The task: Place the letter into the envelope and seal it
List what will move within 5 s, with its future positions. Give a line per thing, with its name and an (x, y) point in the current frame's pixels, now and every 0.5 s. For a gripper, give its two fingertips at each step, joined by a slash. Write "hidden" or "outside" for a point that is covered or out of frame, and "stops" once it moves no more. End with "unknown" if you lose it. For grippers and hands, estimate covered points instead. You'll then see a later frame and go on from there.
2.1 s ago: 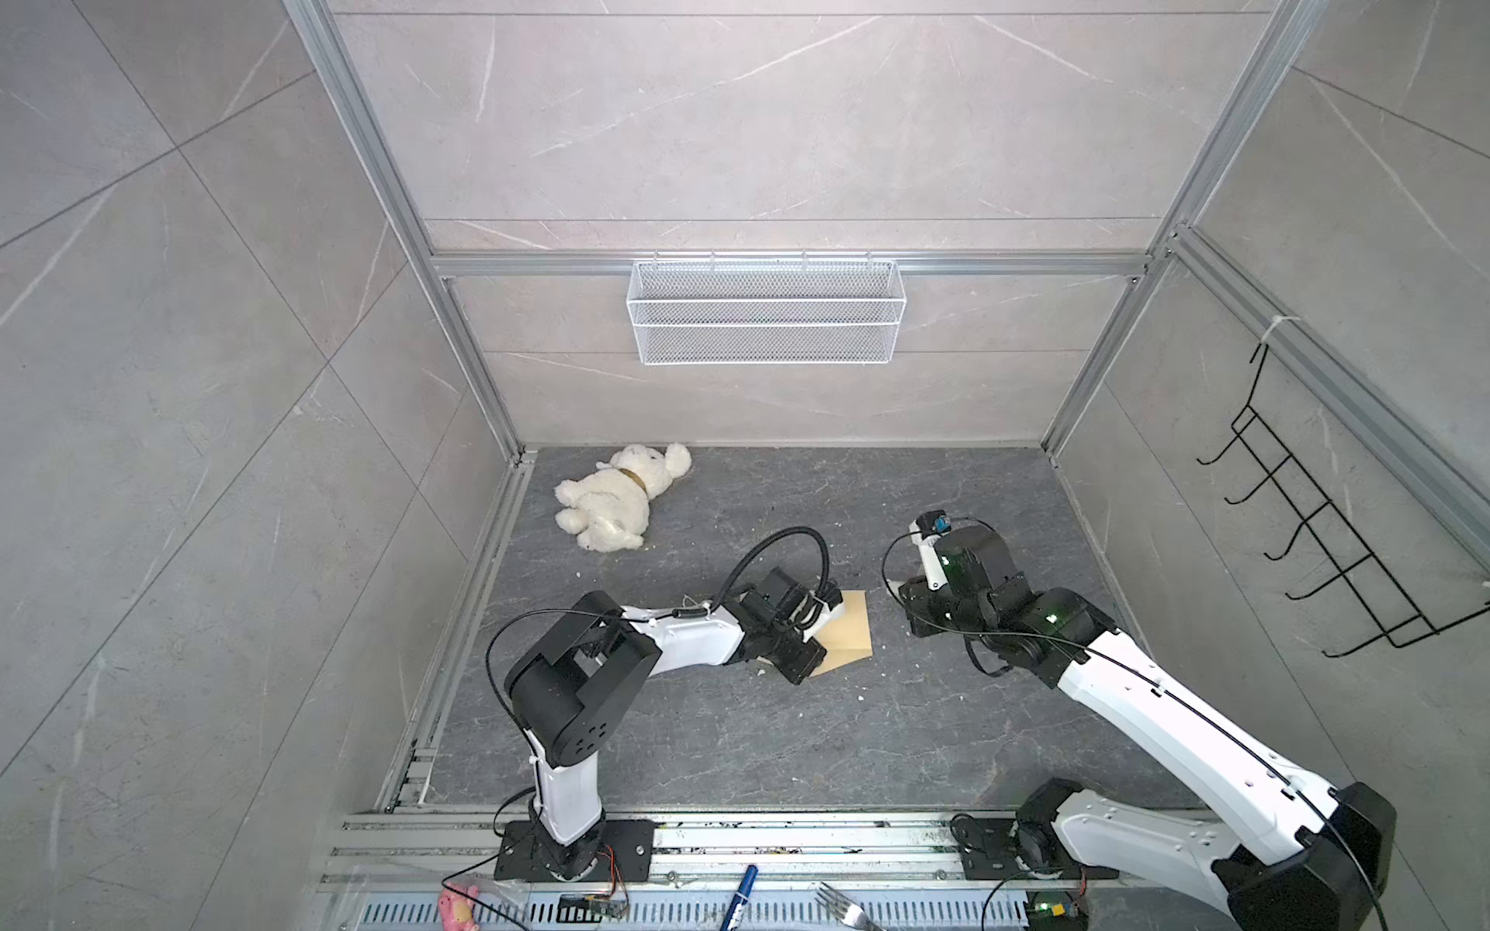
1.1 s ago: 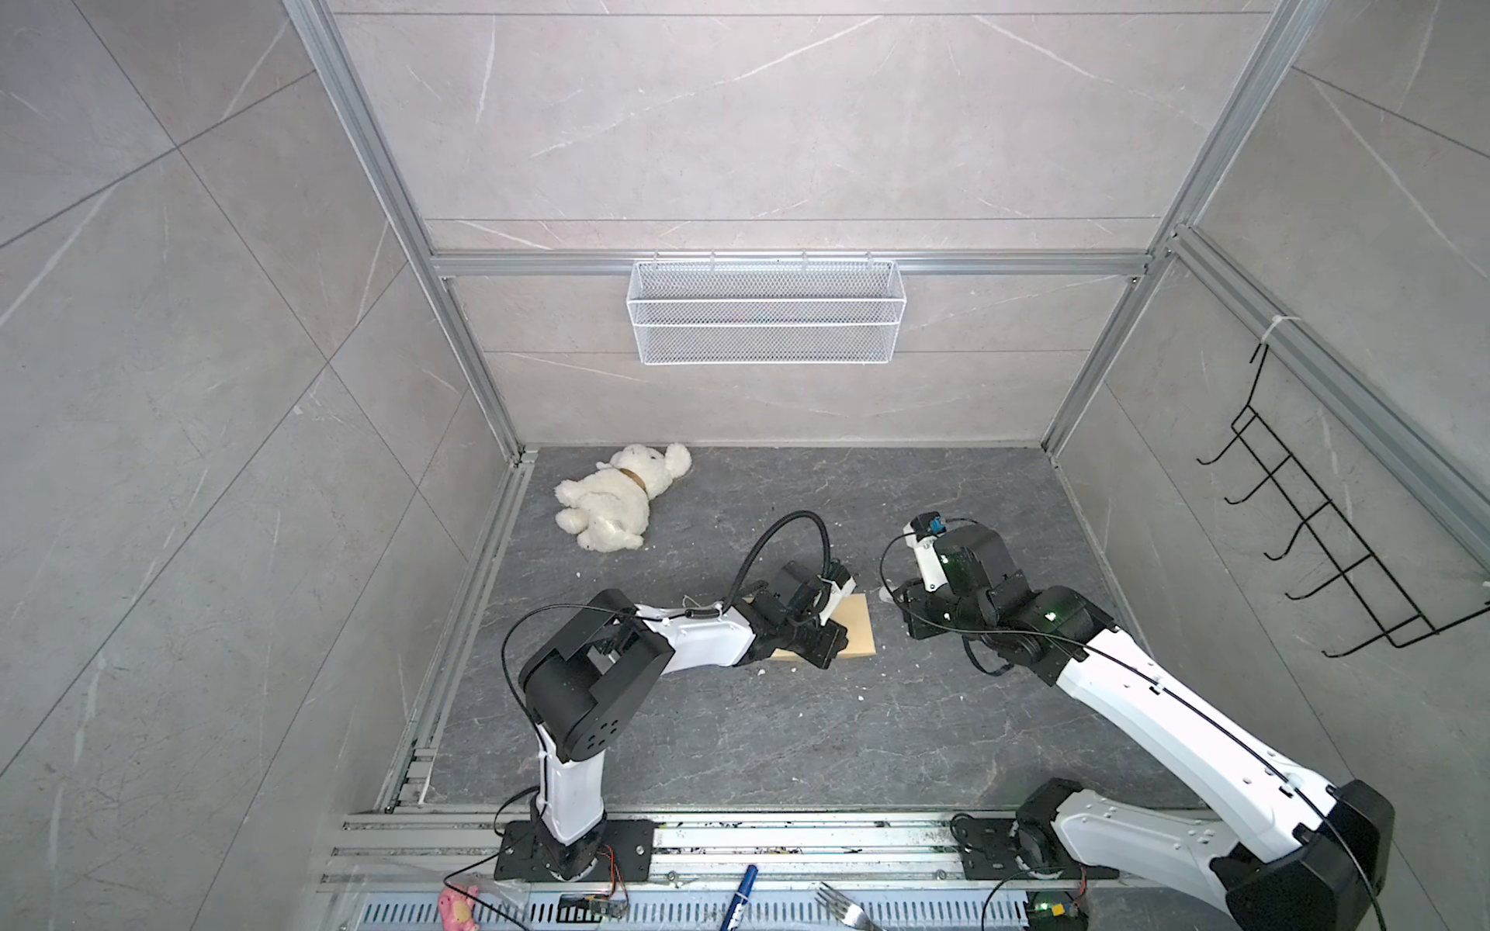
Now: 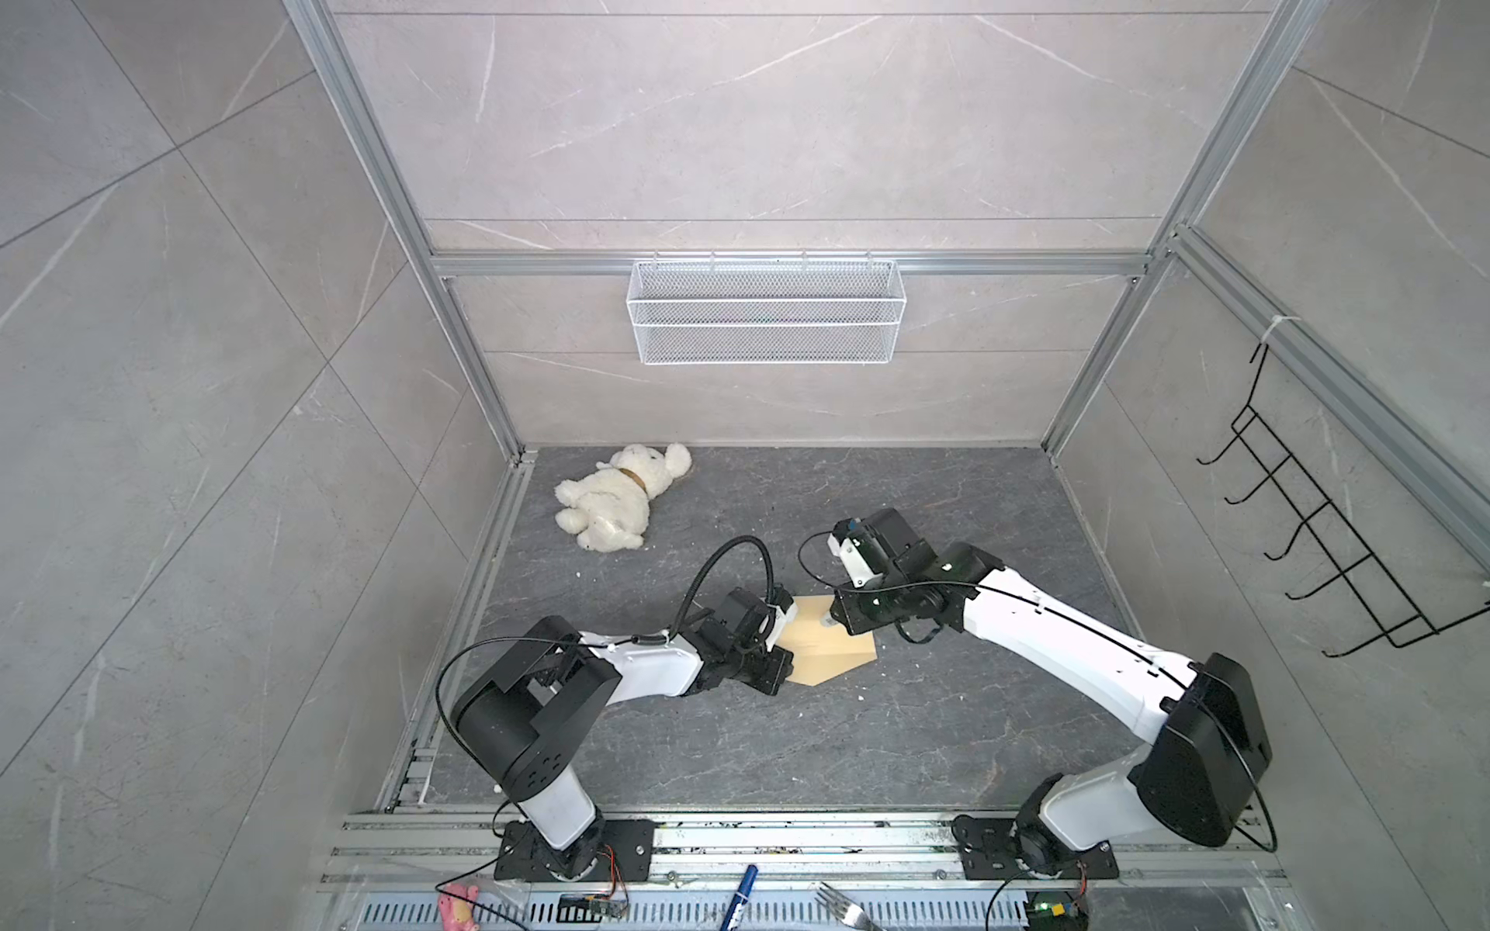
white glue stick: (841, 610) hidden hidden hidden hidden hidden hidden hidden (802, 607) stops
robot's left gripper: (790, 671)/(791, 671) (785, 673)/(786, 673) (787, 667)/(789, 668) (775, 640)/(776, 640) (761, 643)/(762, 643) (760, 644)/(761, 644) (761, 644)/(762, 644) (761, 643)/(762, 643) (761, 643)/(762, 643) (776, 608)/(777, 608) (770, 630)/(771, 630)
robot's right gripper: (835, 614)/(847, 609) (807, 616)/(819, 611) (796, 619)/(809, 614) (794, 614)/(807, 609) (790, 617)/(803, 612) (787, 618)/(800, 613) (785, 620)/(798, 615) (788, 618)/(800, 613) (799, 613)/(811, 608) stops

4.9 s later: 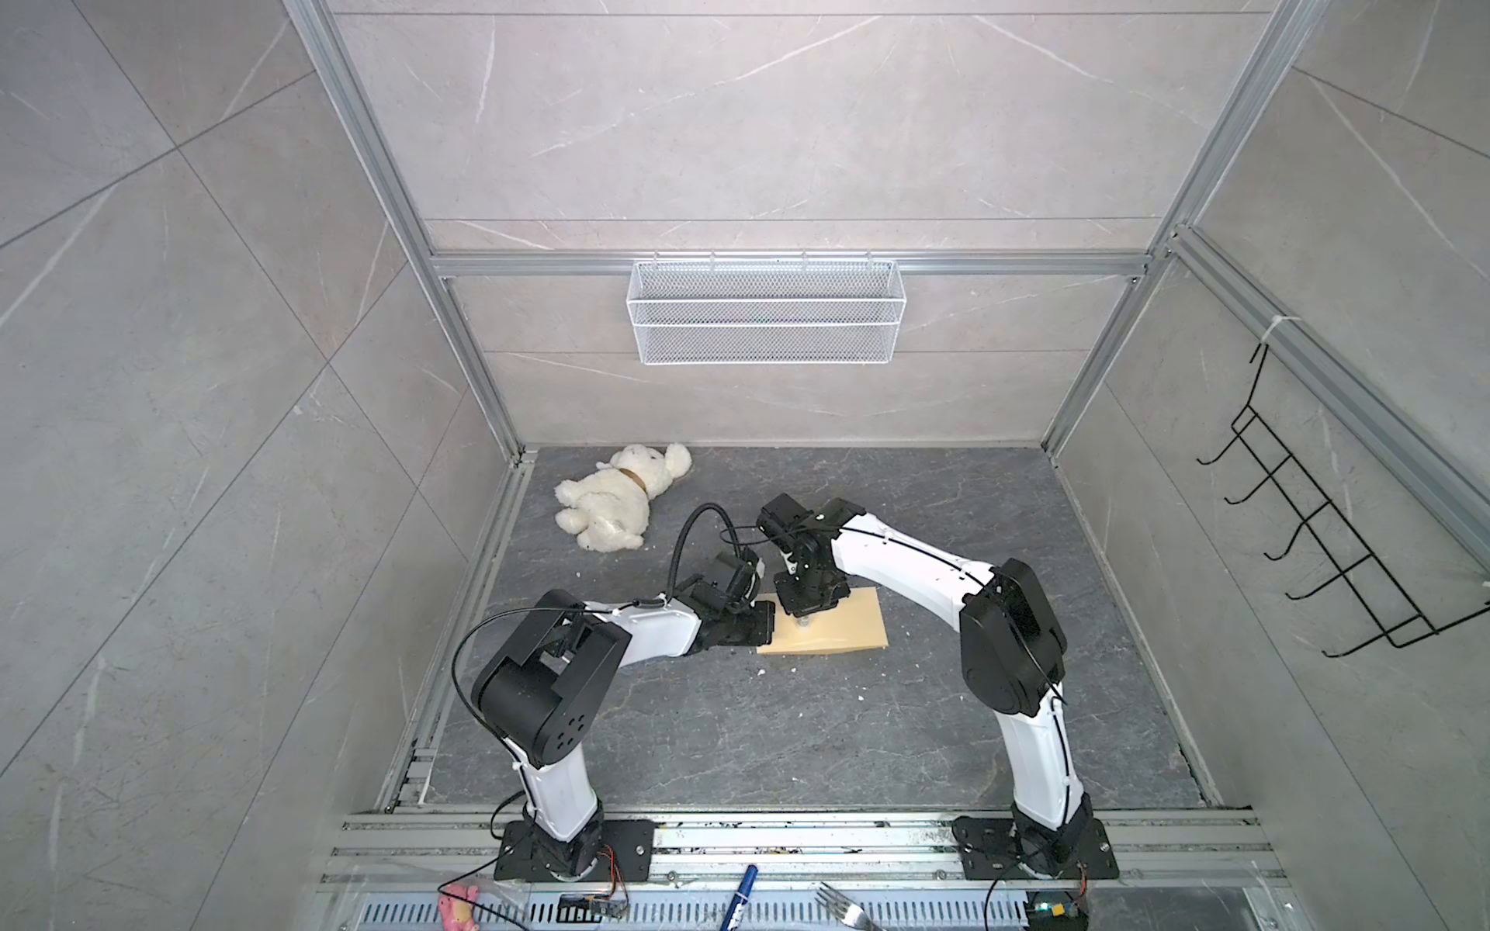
white glue stick: (803, 605) (804, 604) (805, 603) (808, 603) (812, 600) (819, 600) (827, 600) (838, 592) (850, 581) (845, 580) (825, 590)
robot's right gripper: (799, 612)/(811, 608) (798, 612)/(810, 608) (800, 609)/(813, 606) (803, 608)/(816, 605) (809, 606)/(822, 603) (816, 606)/(829, 603) (823, 607)/(836, 603) (835, 606)/(848, 603) (845, 605)/(858, 602) (842, 578)/(856, 576) (817, 597)/(830, 594)

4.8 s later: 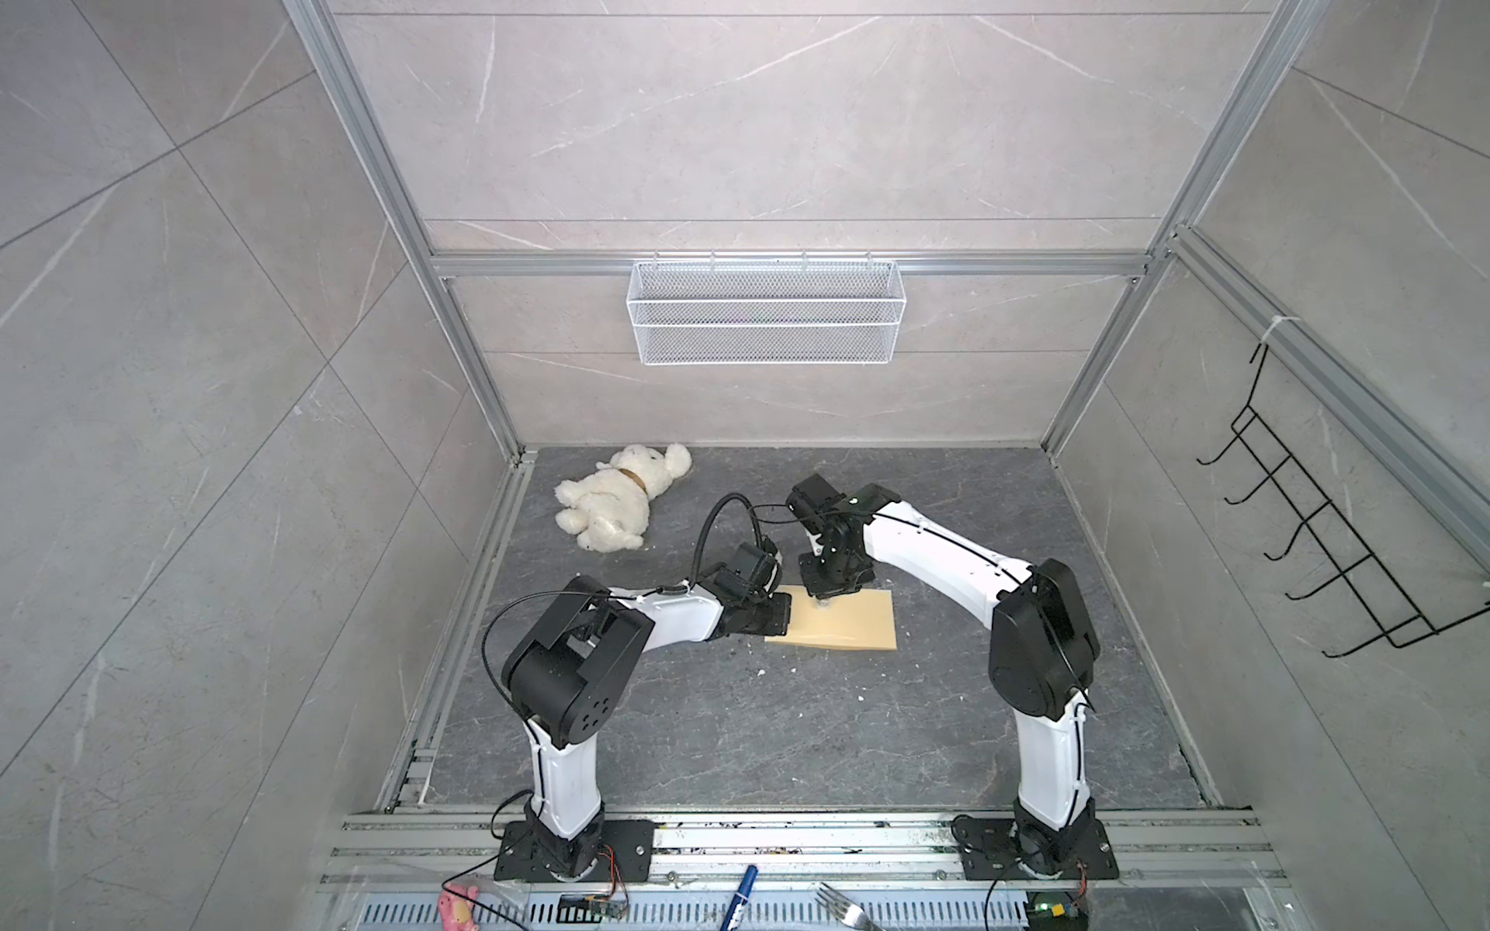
white glue stick: (827, 587) (822, 596) (824, 598) (831, 596) (850, 594) (857, 573) (865, 553) (861, 523) (849, 502) (829, 501) (812, 501)
robot's left gripper: (779, 621)/(781, 621) (780, 621)/(781, 621) (780, 621)/(781, 621) (780, 621)/(781, 621) (780, 621)/(782, 621) (781, 621)/(782, 621) (775, 616)/(776, 616) (759, 535)/(796, 539) (761, 515)/(792, 493) (775, 511)/(789, 471) (794, 505)/(800, 467)
robot's right gripper: (821, 593)/(834, 590) (819, 602)/(832, 598) (822, 603)/(835, 600) (830, 602)/(843, 599) (849, 604)/(862, 600) (852, 574)/(866, 572) (857, 557)/(871, 555) (859, 526)/(872, 524) (848, 497)/(860, 495) (824, 496)/(837, 491) (803, 507)/(816, 501)

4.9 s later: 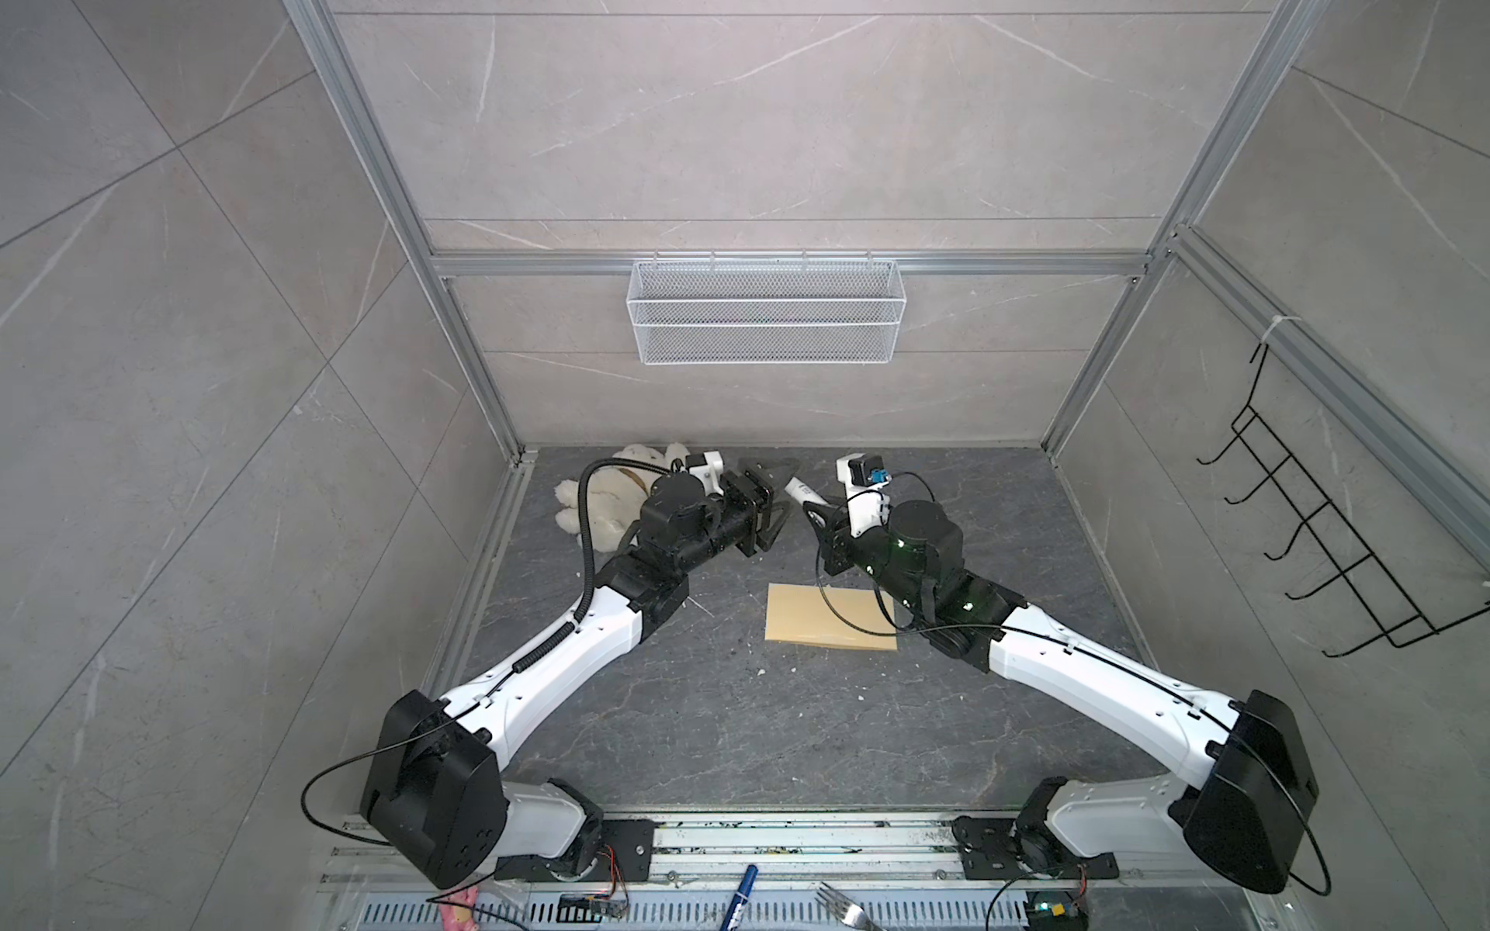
white glue stick: (812, 500) (812, 503) (811, 506) (801, 508) (768, 513) (740, 519) (738, 540) (741, 547) stops
robot's left gripper: (791, 503)/(797, 463) (799, 505)/(802, 474) (803, 498)/(804, 487) (800, 499)/(803, 488) (762, 505)/(771, 499) (735, 504)/(748, 505) (736, 529)/(749, 532) stops
robot's right gripper: (806, 505)/(819, 500) (802, 505)/(815, 500) (799, 505)/(812, 499) (789, 512)/(820, 499) (798, 505)/(856, 488) (831, 524)/(887, 527) (856, 562)/(900, 583) (857, 635)/(886, 667) (845, 645)/(864, 670) (843, 644)/(852, 656) (848, 627)/(849, 628)

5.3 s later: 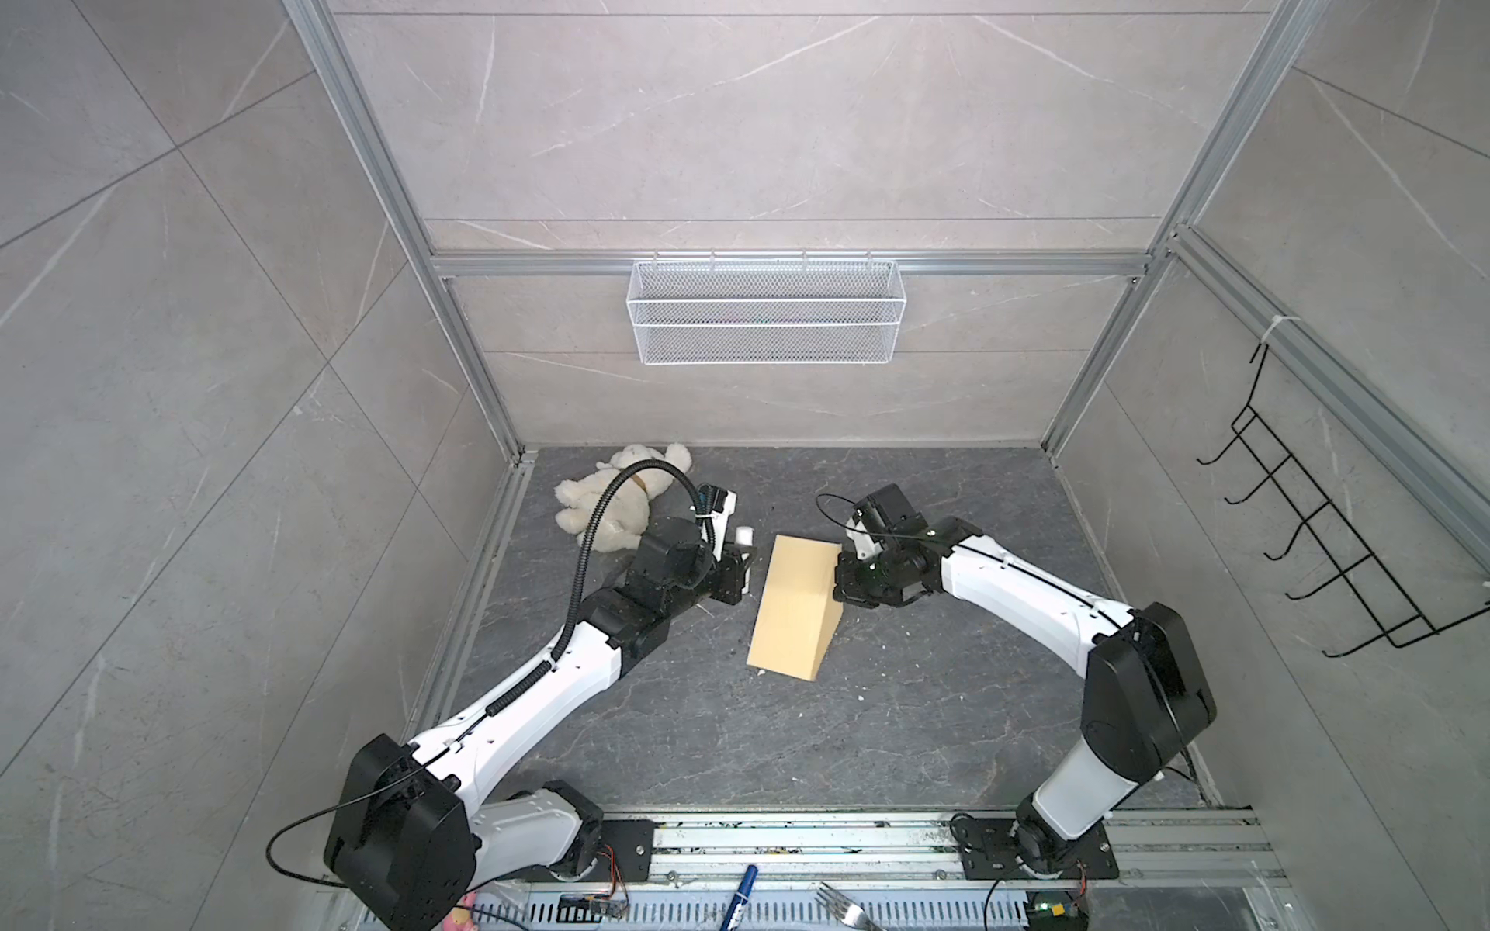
tan paper envelope: (796, 607) (801, 633) stops
white glue stick: (745, 561) (740, 591) (747, 607) (752, 611) (756, 615) (759, 617) (760, 615) stops
robot's left gripper: (741, 548)/(753, 552) (738, 580)/(750, 583) (745, 596)/(757, 597) (753, 603)/(765, 605) (756, 613)/(767, 614) (758, 614)/(769, 615) (758, 614)/(770, 615) (766, 609)/(777, 610) stops
robot's right gripper: (835, 596)/(837, 597) (832, 610)/(837, 609) (850, 583)/(860, 583) (863, 612)/(864, 612) (845, 616)/(846, 616) (819, 626)/(820, 627) (802, 636)/(803, 636) (795, 633)/(796, 633) (800, 636)/(801, 637) (801, 617)/(802, 617) (799, 632)/(800, 633)

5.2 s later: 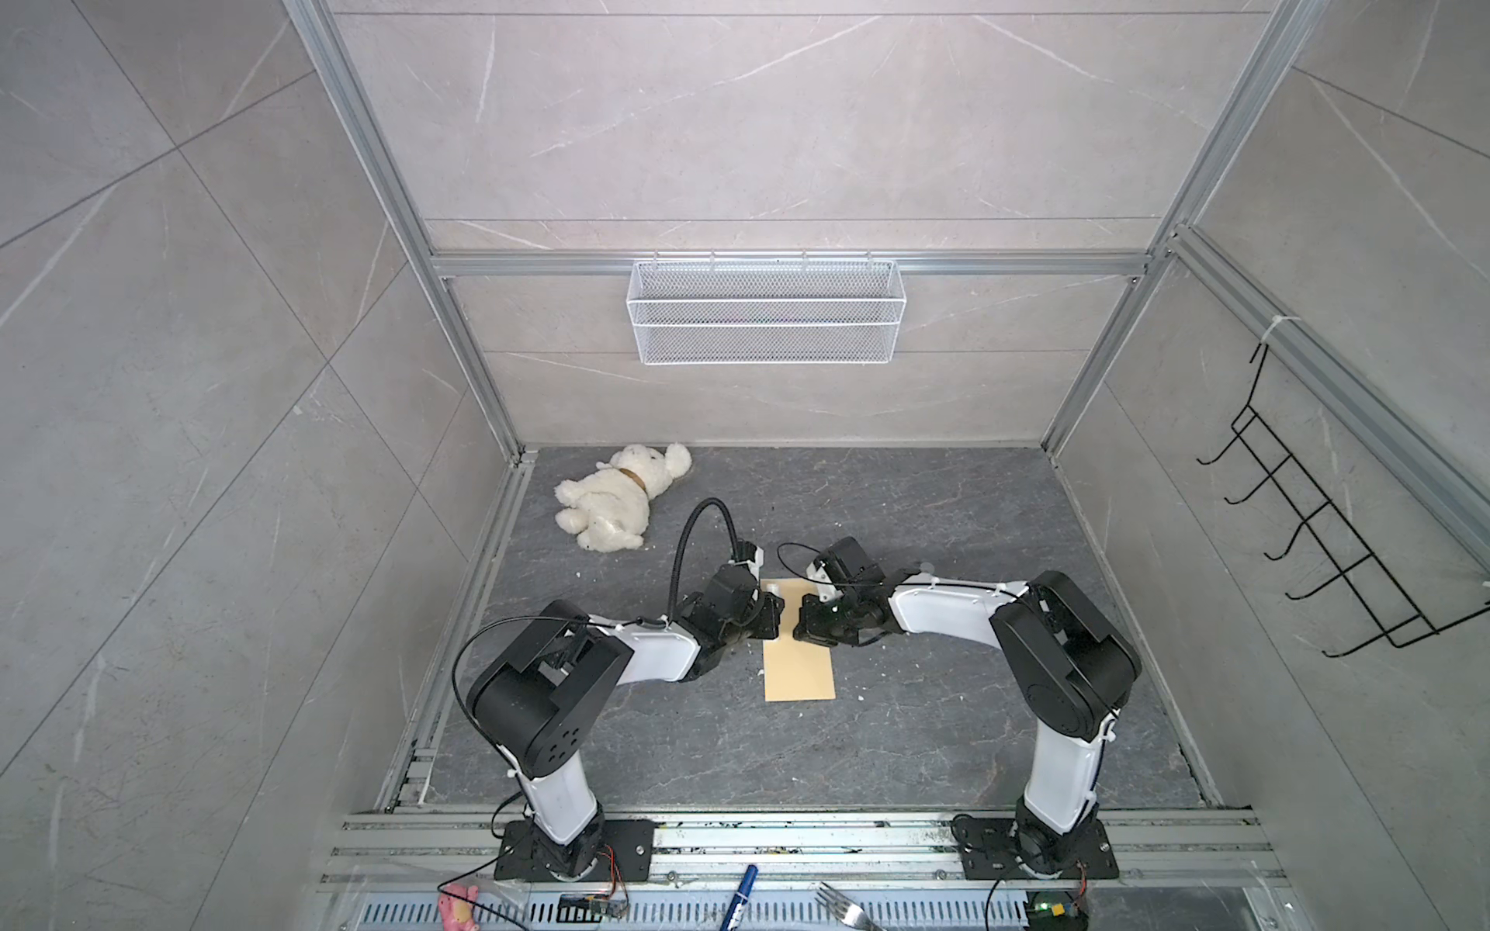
white glue stick: (768, 605) (769, 604) (771, 603) (771, 603) (771, 603) (771, 603) (773, 595) (779, 576) (786, 532) (787, 518) (791, 517)
robot's left gripper: (770, 604)/(781, 604) (771, 603)/(782, 603) (772, 602)/(783, 602) (772, 602)/(783, 603) (772, 602)/(783, 602) (772, 602)/(783, 602) (771, 602)/(783, 602) (772, 588)/(783, 589) (783, 516)/(794, 518) (789, 507)/(797, 508) (792, 502)/(798, 503)
robot's right gripper: (795, 636)/(796, 636) (801, 642)/(802, 643) (811, 664)/(813, 664) (799, 640)/(800, 641) (805, 609)/(806, 610) (791, 628)/(792, 628) (813, 662)/(814, 662) (814, 627)/(827, 628) (820, 569)/(856, 565) (815, 569)/(844, 561) (803, 565)/(825, 558)

